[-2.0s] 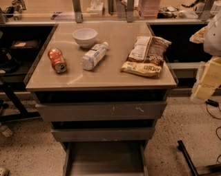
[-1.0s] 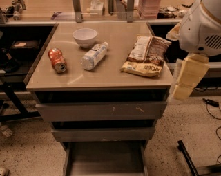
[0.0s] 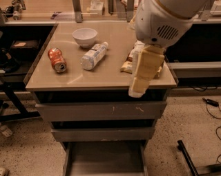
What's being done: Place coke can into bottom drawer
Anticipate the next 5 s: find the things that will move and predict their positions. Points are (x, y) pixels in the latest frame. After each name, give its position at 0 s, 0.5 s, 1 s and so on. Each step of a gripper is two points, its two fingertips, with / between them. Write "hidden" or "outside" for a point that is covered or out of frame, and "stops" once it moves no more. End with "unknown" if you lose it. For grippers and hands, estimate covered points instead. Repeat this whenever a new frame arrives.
robot gripper with yellow fingers: (136, 95)/(130, 27) (114, 73)/(119, 15) (102, 59)/(110, 9) (85, 61)/(99, 17) (73, 62)/(90, 21) (61, 63)/(80, 26) (46, 66)/(68, 34) (45, 66)/(68, 36) (41, 65)/(69, 38) (37, 65)/(69, 40) (36, 66)/(68, 41)

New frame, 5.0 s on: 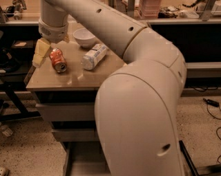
red coke can: (57, 61) (57, 61) (57, 61) (56, 59) (56, 59) (54, 57) (55, 57) (55, 62) (55, 67) (66, 87) (78, 108)
robot gripper with yellow fingers: (36, 66)/(68, 41) (40, 66)/(69, 44) (44, 67)/(68, 48) (50, 65)/(64, 52) (52, 64)/(62, 54) (51, 63)/(61, 51) (52, 65)/(63, 51) (52, 70)/(63, 55) (51, 75)/(62, 59) (61, 96)/(75, 81) (71, 117)/(87, 103)

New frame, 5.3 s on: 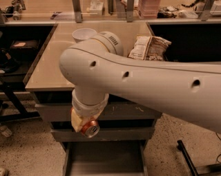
red coke can: (86, 122) (86, 129) (90, 155) (96, 173) (96, 173) (101, 167) (102, 166) (103, 168) (103, 167) (106, 165) (107, 165)
robot gripper with yellow fingers: (77, 131)/(95, 118) (78, 137)/(95, 126) (82, 161)/(98, 152) (88, 175)/(103, 171) (88, 175)/(103, 171) (94, 169)/(104, 165) (97, 169)/(104, 165) (97, 170)/(105, 167) (97, 168)/(105, 166) (101, 165)/(107, 166) (102, 164)/(108, 166)

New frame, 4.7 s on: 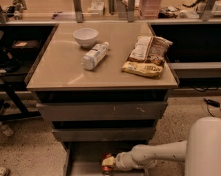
robot gripper with yellow fingers: (102, 164)/(108, 166) (102, 164)/(107, 166) (101, 164)/(107, 166) (100, 164)/(106, 167) (99, 164)/(105, 167) (98, 164)/(105, 167) (98, 164)/(105, 167) (99, 164)/(108, 169) (99, 162)/(111, 170) (98, 157)/(112, 170) (97, 153)/(114, 169)

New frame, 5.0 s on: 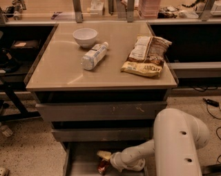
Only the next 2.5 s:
robot gripper with yellow fingers: (97, 153)/(114, 169) (104, 148)/(119, 169) (111, 142)/(124, 168) (115, 138)/(128, 168) (116, 138)/(128, 168) (130, 140)/(138, 170)

